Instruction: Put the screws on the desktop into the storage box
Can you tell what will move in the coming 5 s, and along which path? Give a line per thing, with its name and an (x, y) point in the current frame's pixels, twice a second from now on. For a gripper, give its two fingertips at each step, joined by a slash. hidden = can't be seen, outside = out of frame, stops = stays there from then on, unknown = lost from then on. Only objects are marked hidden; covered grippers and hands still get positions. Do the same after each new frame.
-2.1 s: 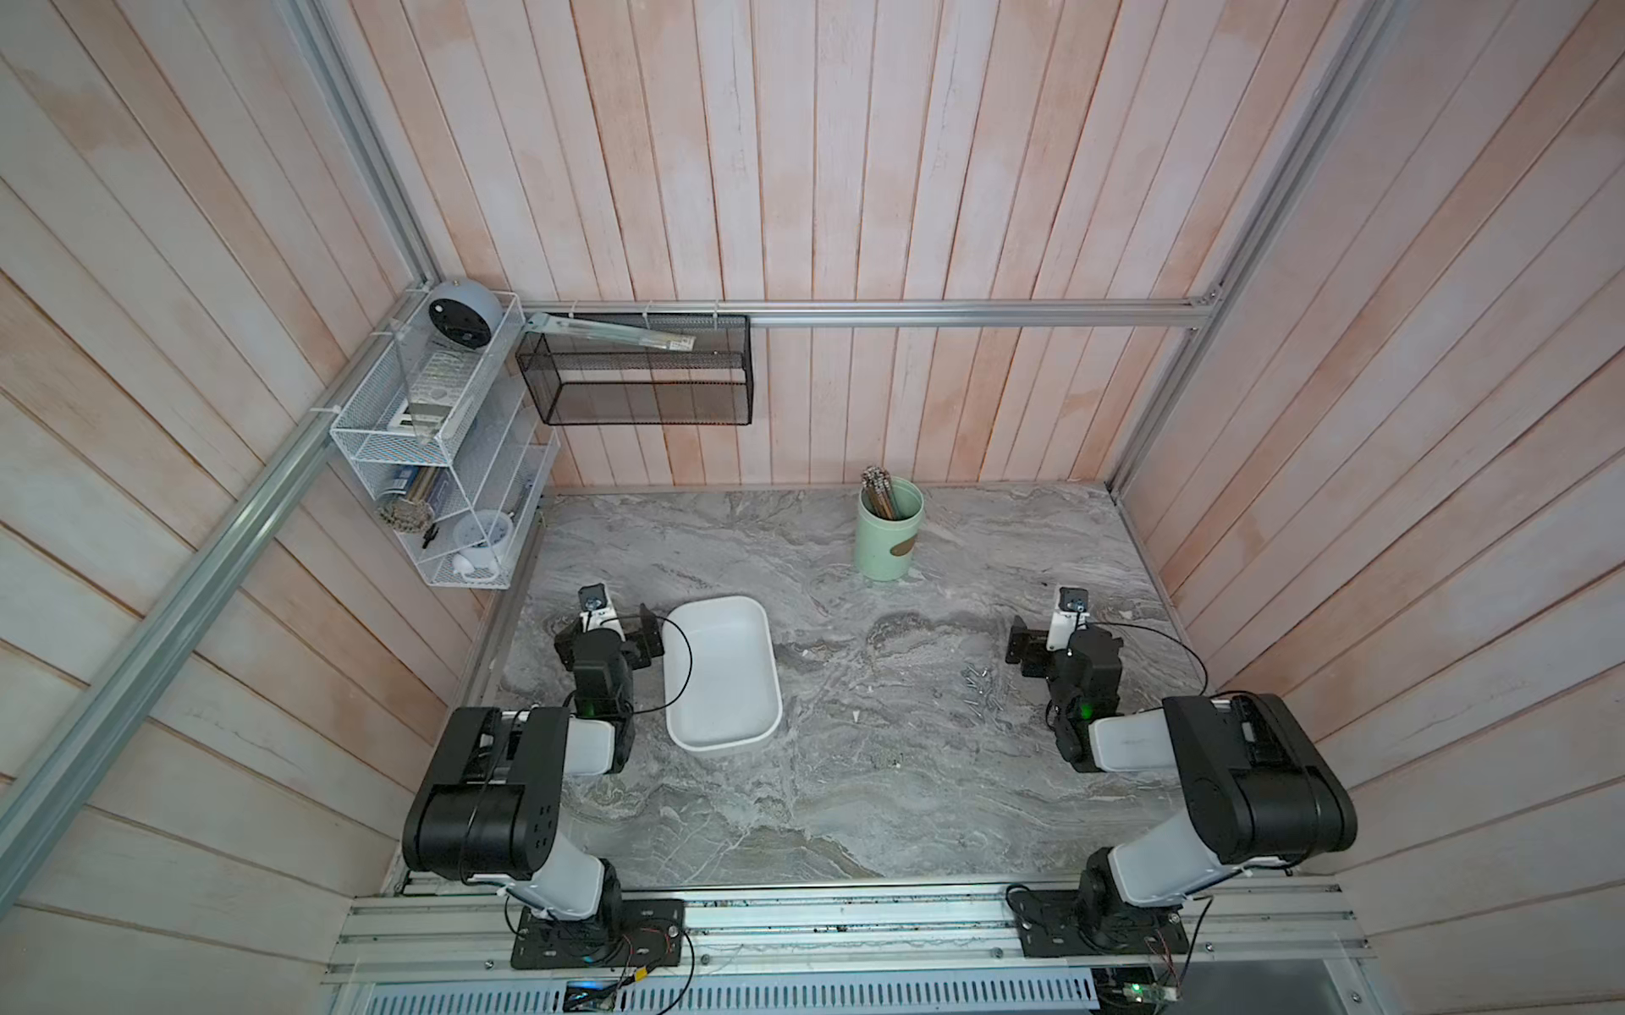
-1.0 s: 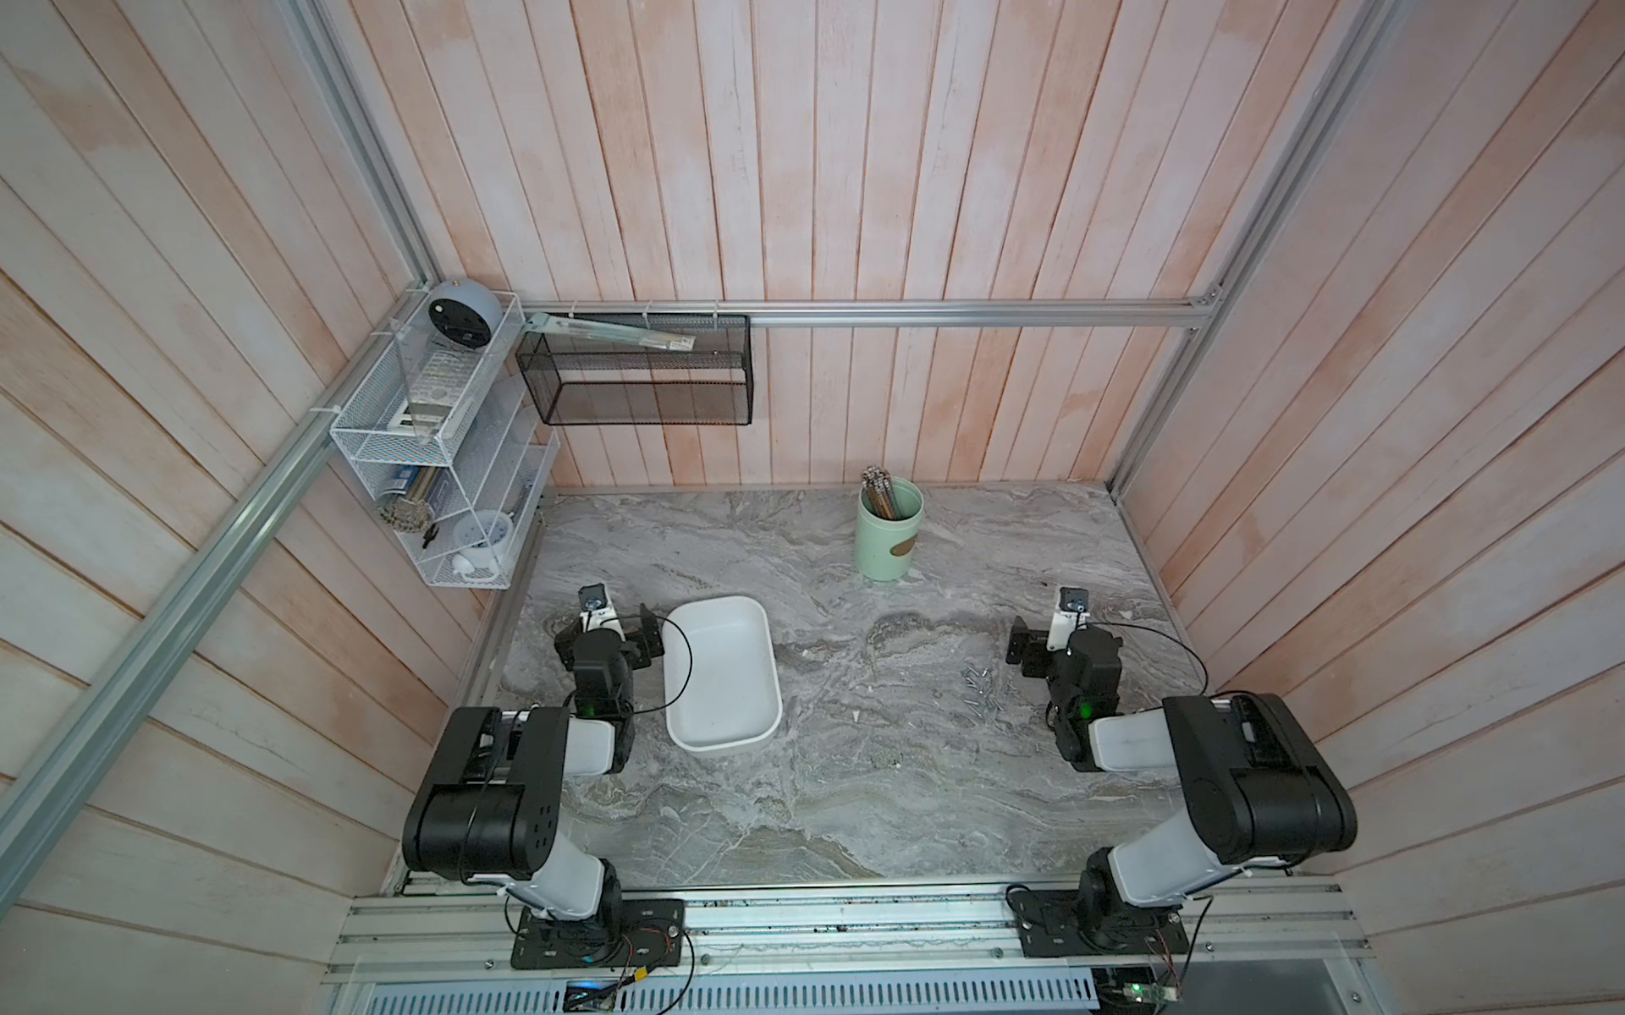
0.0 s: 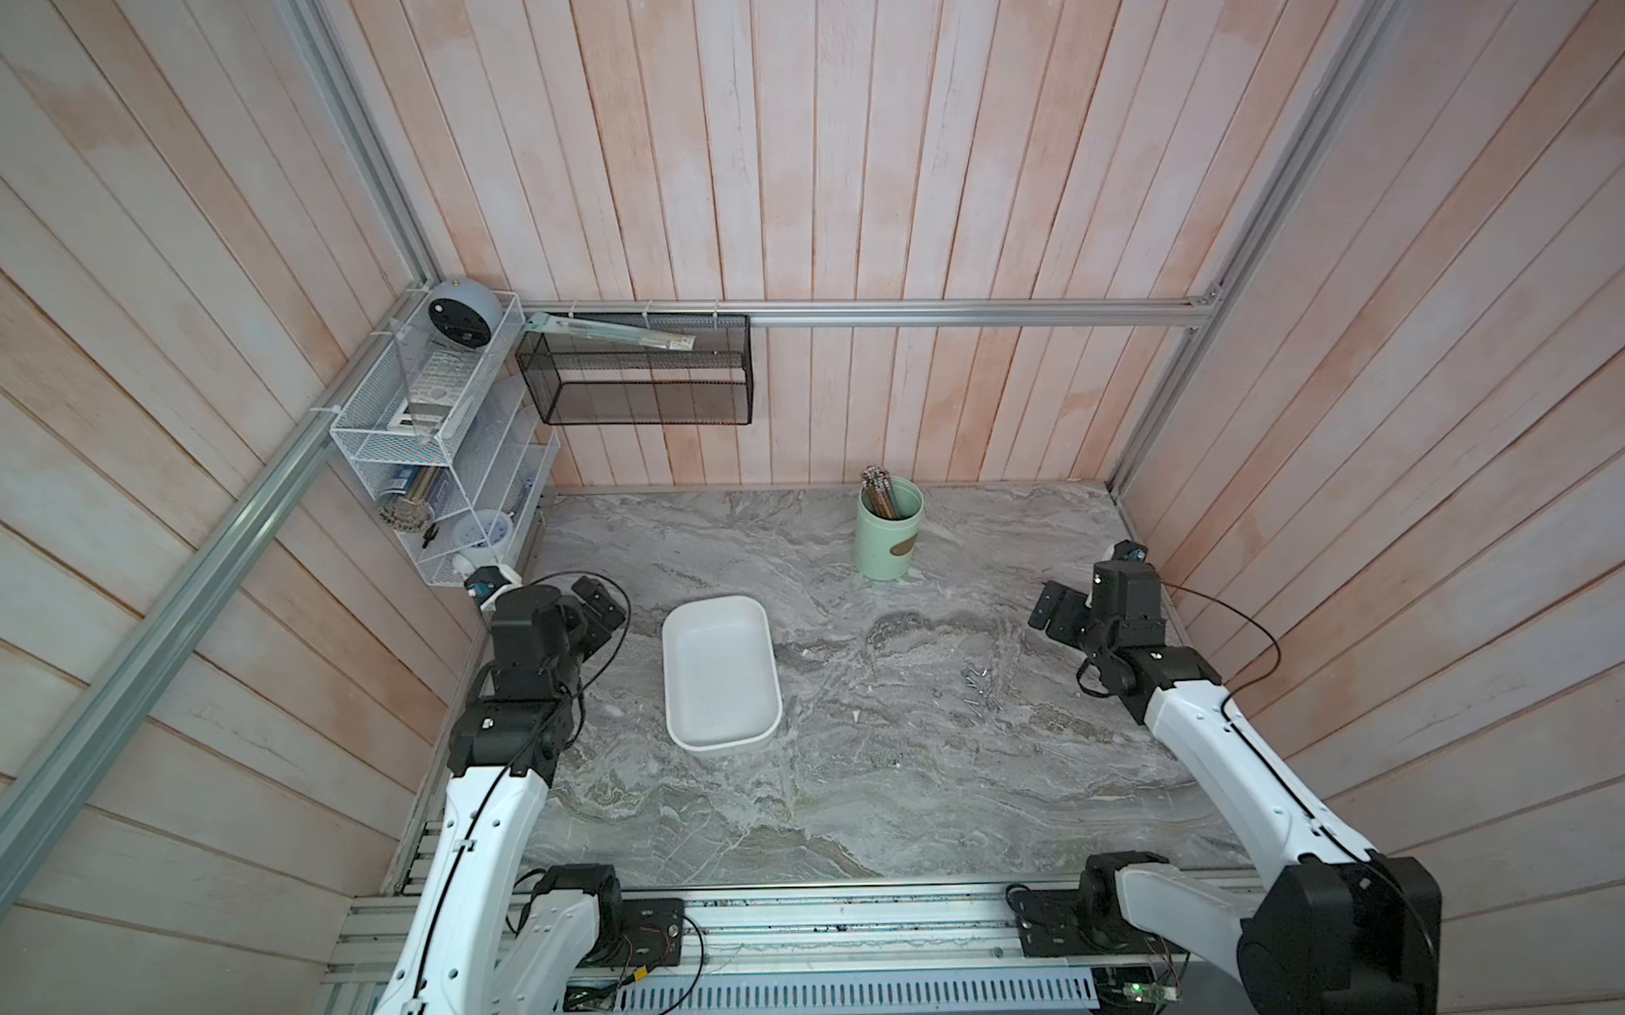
small silver screw: (1026, 746) (1026, 746) (1026, 746) (1026, 746) (1026, 746) (1026, 746) (1026, 746) (1008, 722) (986, 693) (964, 663) (886, 673)
left gripper: (574, 591)/(609, 594) (617, 629)/(645, 650) (617, 629)/(645, 650) (617, 629)/(645, 650) (617, 629)/(645, 650) (617, 629)/(645, 650) (619, 629)/(645, 650) (640, 633)/(663, 652) (665, 637)/(686, 656) (691, 641)/(709, 659) (685, 641)/(703, 657)
right gripper: (1044, 584)/(1079, 594) (1016, 708)/(1049, 728) (1018, 724)/(1047, 741) (1021, 741)/(1046, 754) (1023, 743)/(1040, 752) (1023, 743)/(1032, 749) (1023, 741)/(1031, 747) (1006, 717)/(1012, 723) (985, 688)/(988, 694) (964, 658)/(964, 666) (886, 668)/(886, 678)

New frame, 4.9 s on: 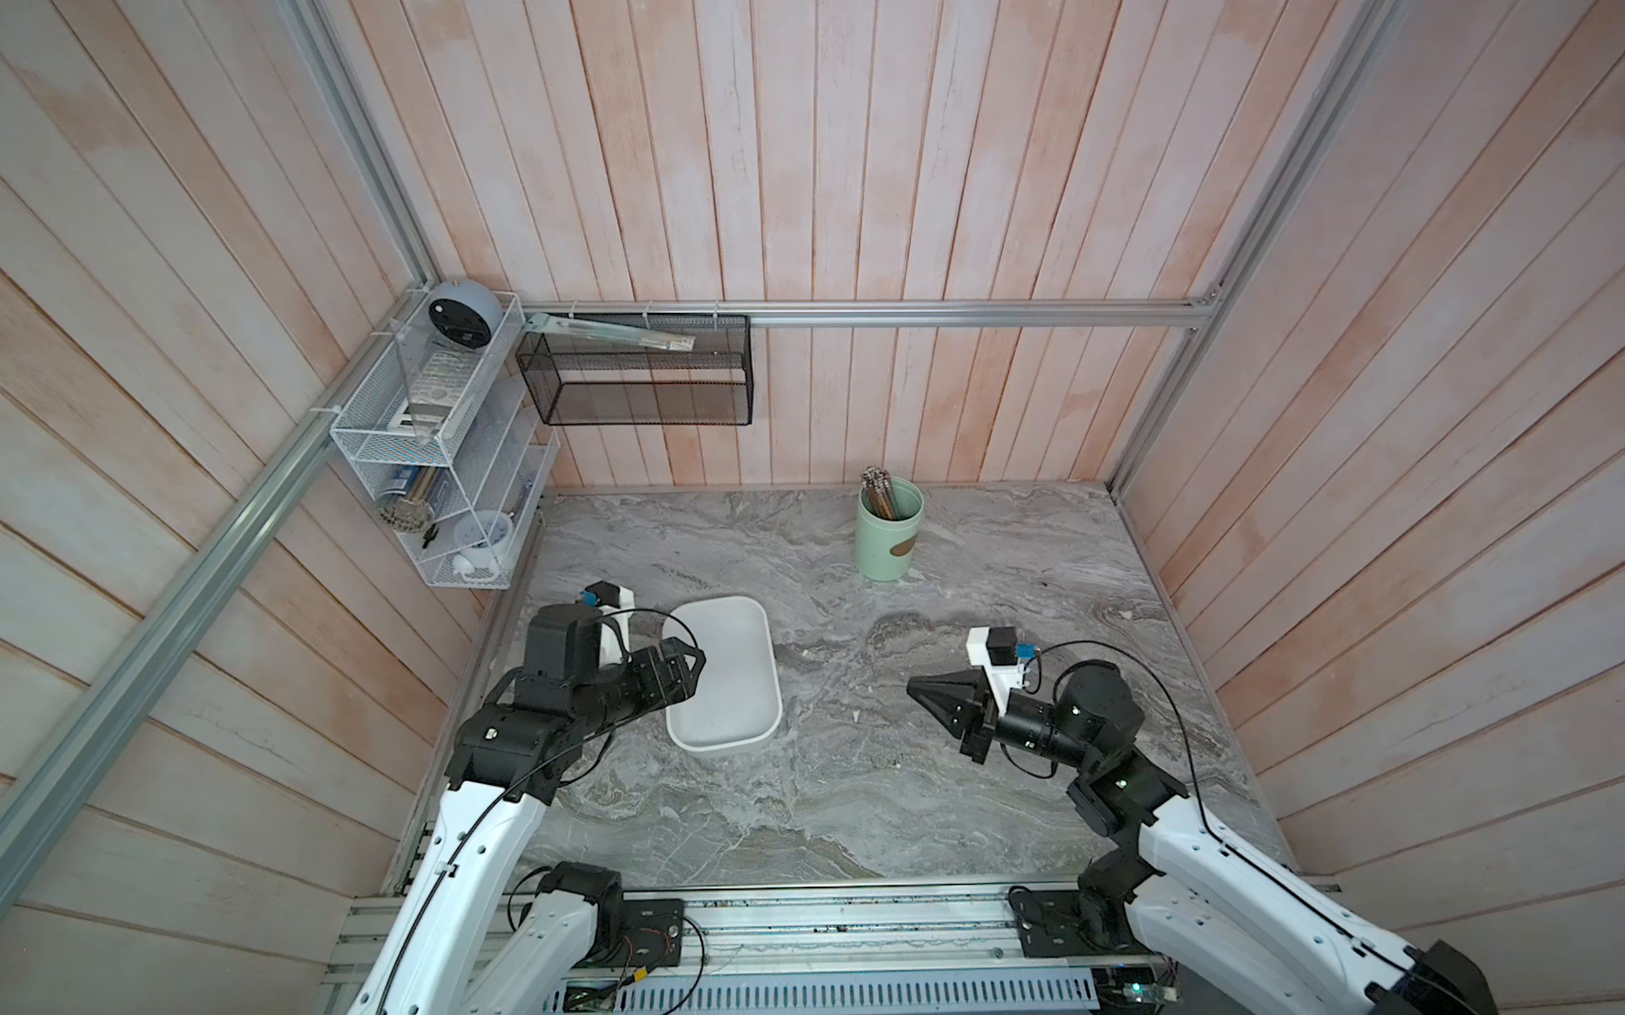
small silver screw: (909, 685) (795, 624) (721, 637) (717, 631) (720, 643) stops
left gripper: (688, 642)/(706, 657) (675, 639)/(691, 657) (670, 639)/(686, 657) (666, 639)/(681, 655) (665, 639)/(681, 655) (667, 638)/(683, 655) (722, 654)/(738, 671) (850, 695)/(867, 710) (923, 713)/(947, 726) (934, 707)/(959, 719) (945, 700)/(970, 713)
right gripper: (909, 680)/(909, 690) (795, 619)/(795, 627) (721, 632)/(724, 639) (715, 625)/(719, 633) (712, 617)/(728, 630) (811, 597)/(823, 614) (970, 615)/(977, 632) (1020, 674)/(1028, 689) (1030, 686)/(1038, 701) stops

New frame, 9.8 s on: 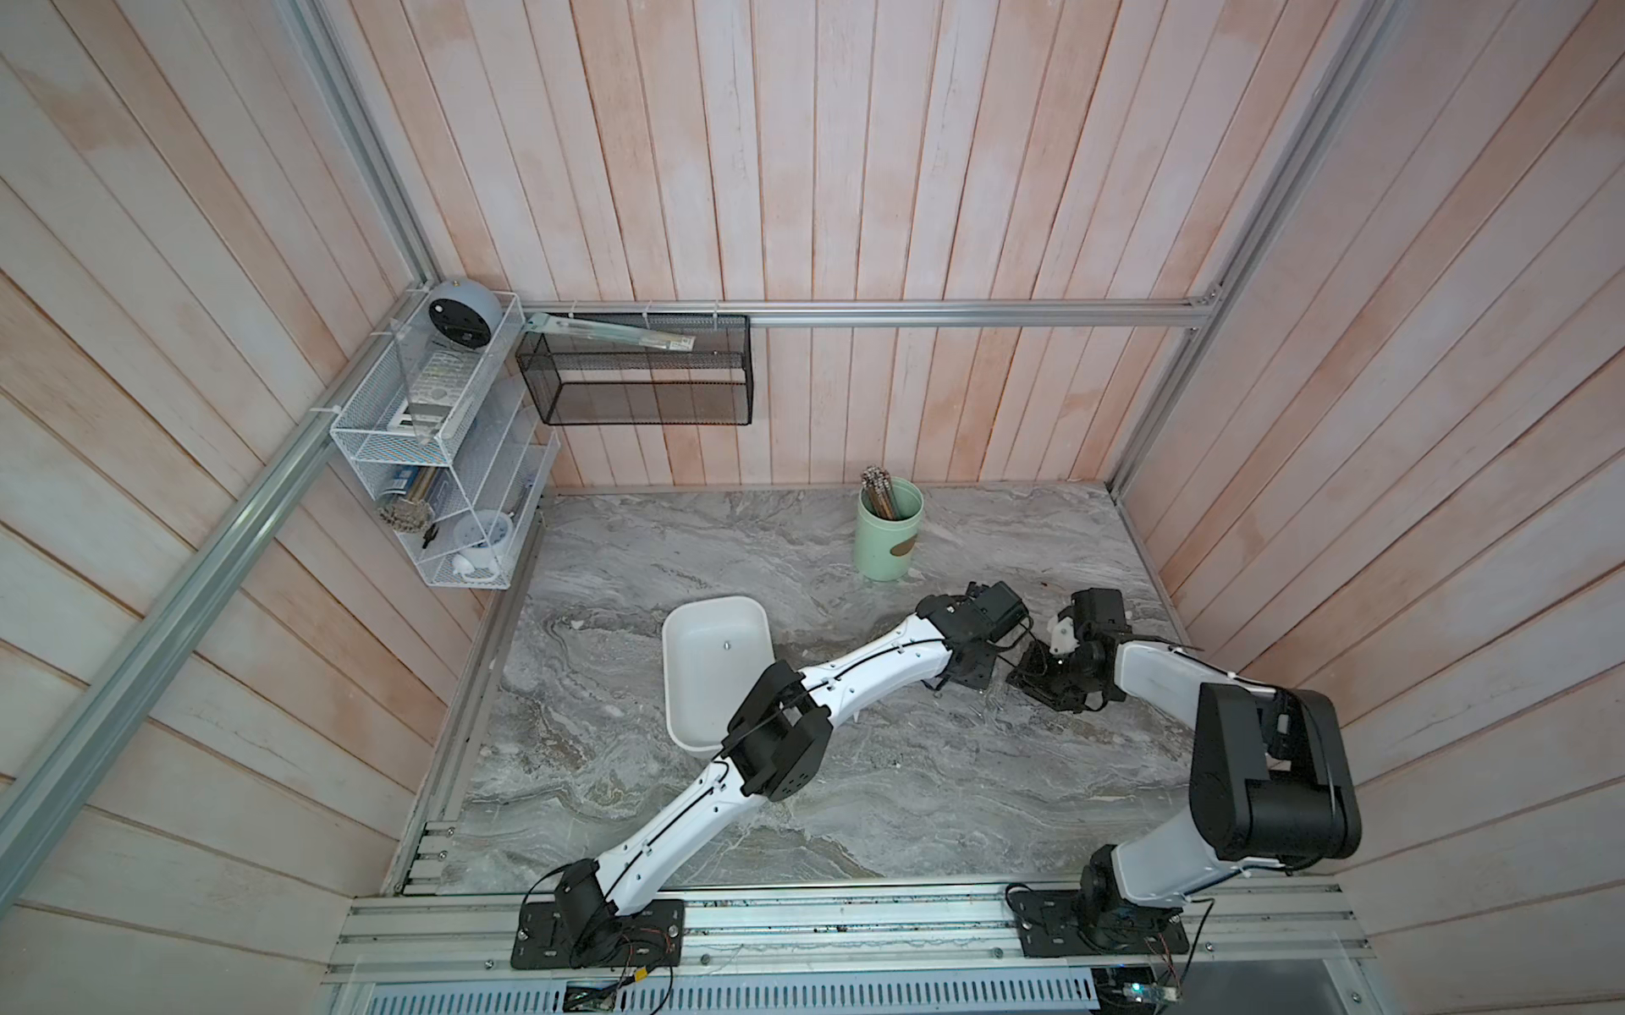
left gripper: (952, 680)/(975, 688) (955, 680)/(972, 688) (960, 680)/(970, 685) (962, 680)/(970, 685) (962, 680)/(970, 684) (959, 680)/(967, 682) (945, 678)/(952, 681) (930, 676)/(938, 680) stops

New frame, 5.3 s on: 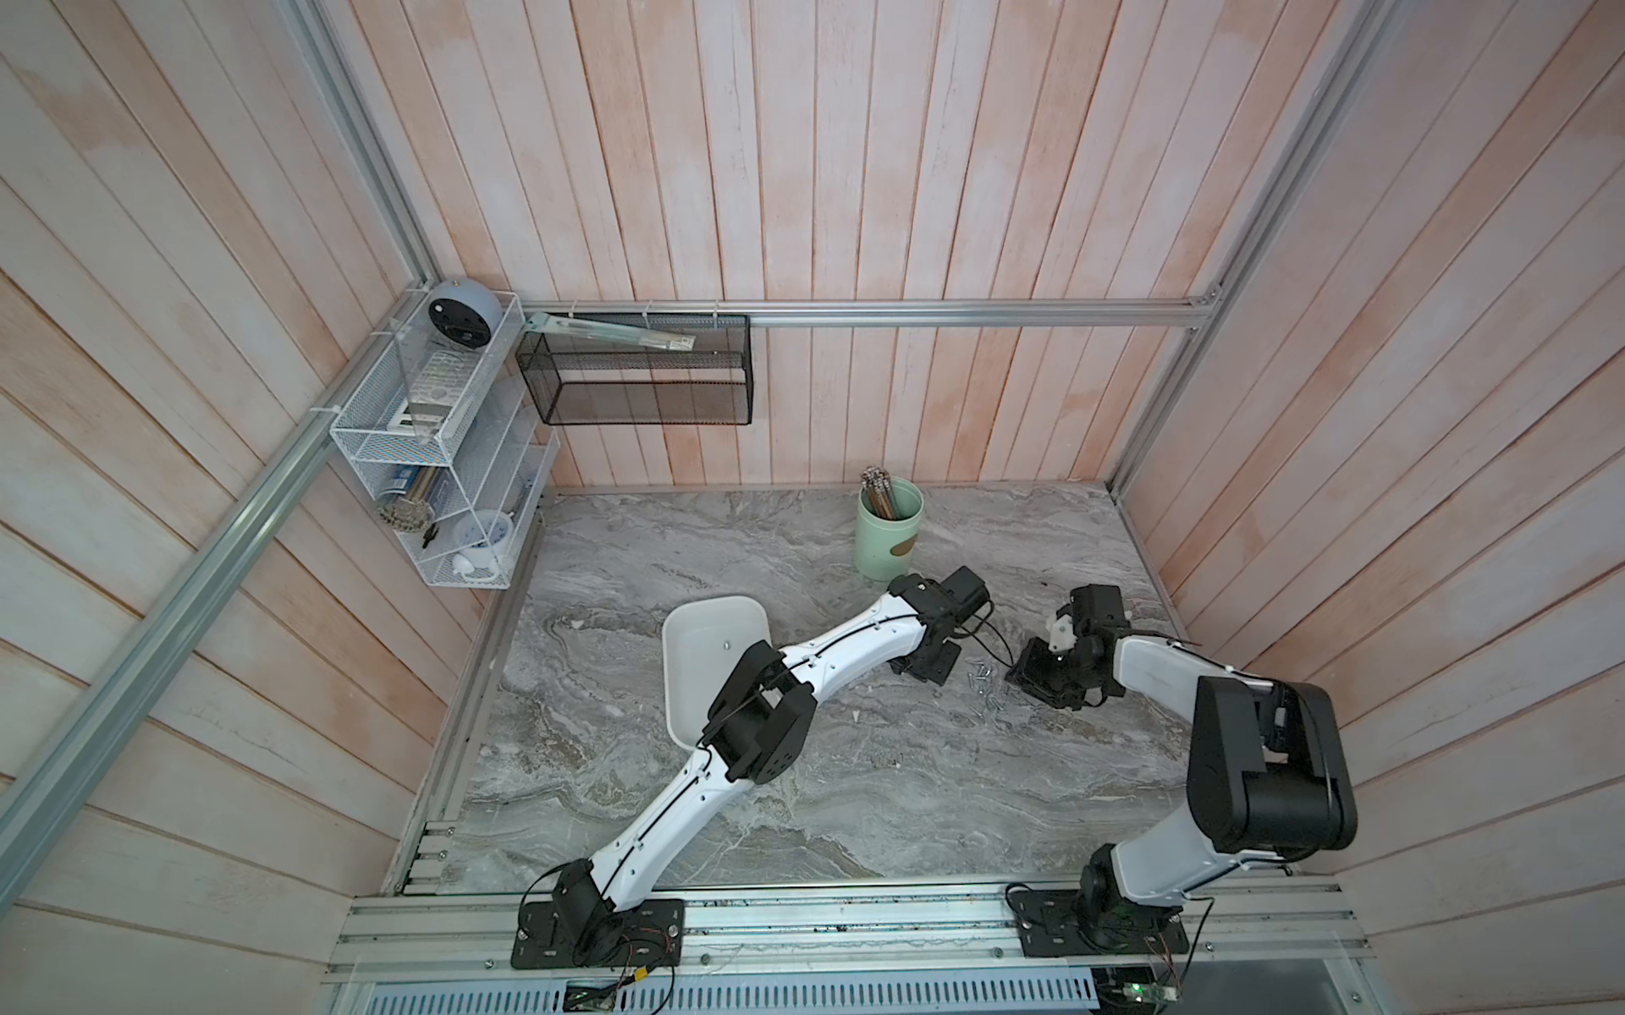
small silver screw: (985, 670) (985, 670) (985, 670) (985, 670) (985, 670) hidden hidden (985, 670) (985, 670) (979, 666) (929, 634)
left gripper: (917, 672)/(924, 678) (896, 673)/(904, 678) (804, 658)/(811, 661) (708, 668)/(716, 668) (712, 669)/(721, 670) (701, 668)/(716, 670) (689, 680)/(706, 683) stops
right gripper: (1006, 675)/(1016, 688) (1006, 675)/(1016, 688) (1006, 675)/(1016, 688) (1006, 675)/(1016, 688) (1001, 674)/(1010, 686) (988, 671)/(997, 682) (983, 669)/(992, 679) (983, 665)/(990, 672) (983, 665)/(988, 670) (976, 661)/(981, 666) (929, 629)/(932, 637)

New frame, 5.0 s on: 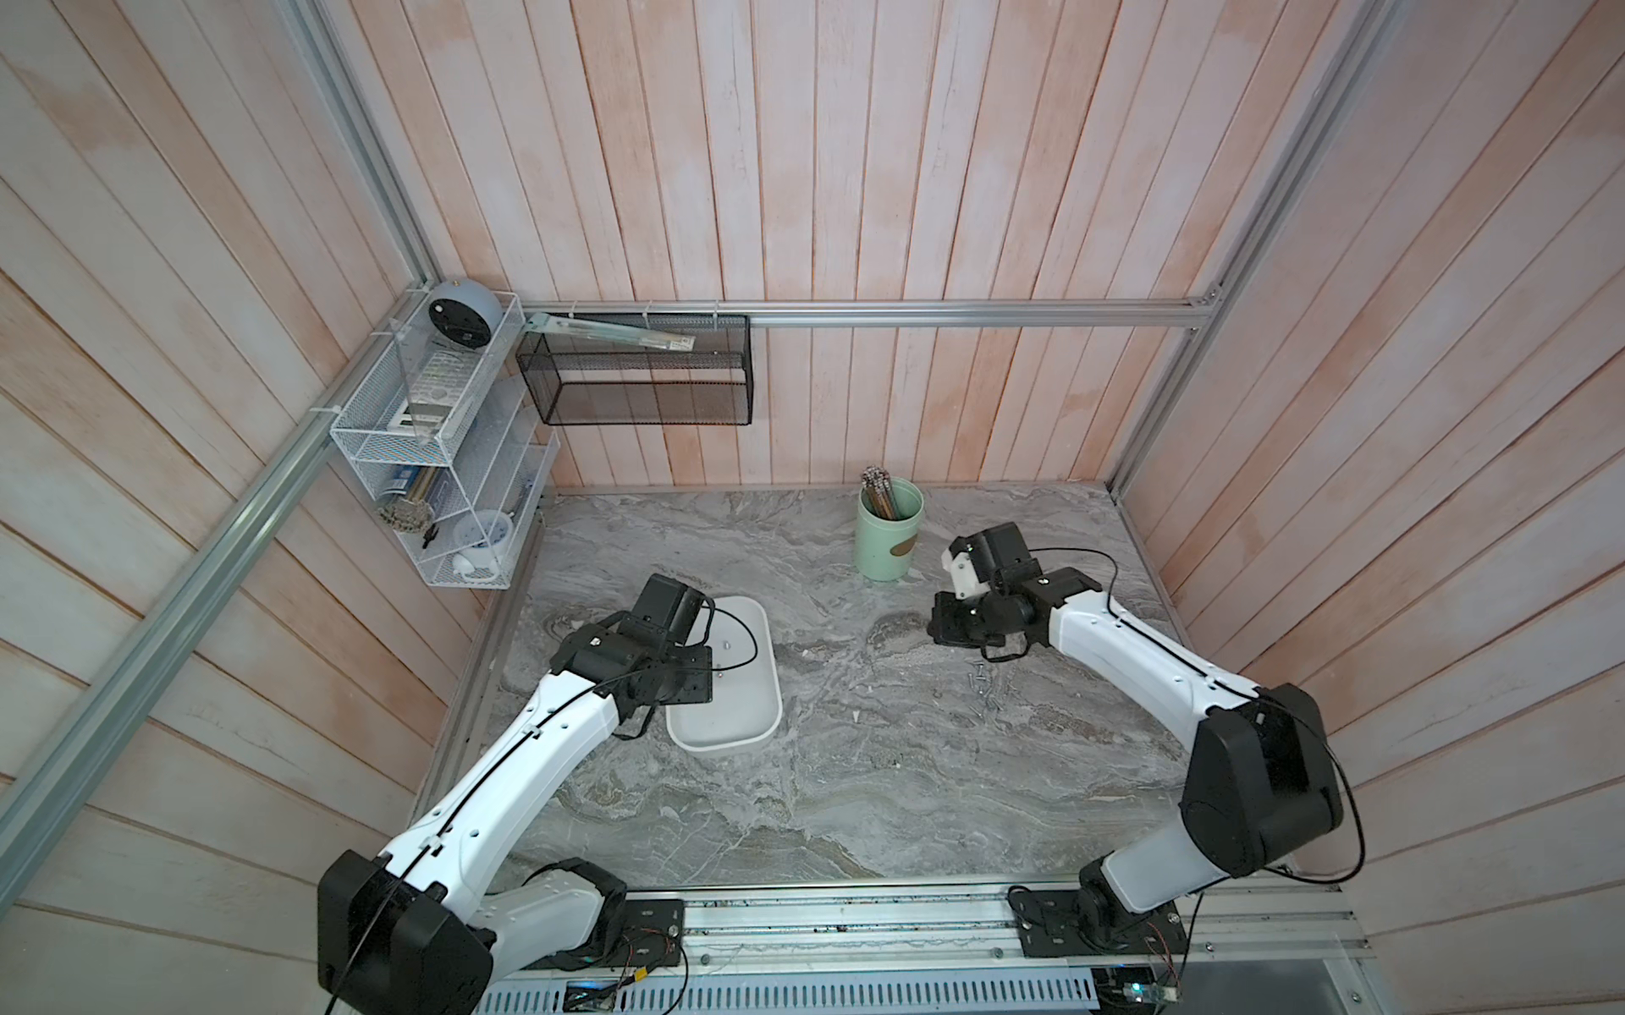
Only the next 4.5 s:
small silver screw: (929, 634) (777, 652) (759, 667) stops
small silver screw: (988, 703) (988, 703) (988, 703) (988, 703) (988, 703) (988, 703) (988, 703) (988, 703) (965, 693) (910, 670)
right gripper: (929, 629)/(932, 637) (774, 647)/(780, 655) (754, 655)/(767, 665) (854, 653)/(866, 664) (981, 676)/(992, 689) (984, 697)/(997, 708) (983, 696)/(993, 705) (983, 698)/(990, 705) (961, 688)/(968, 696) (907, 665)/(913, 672)

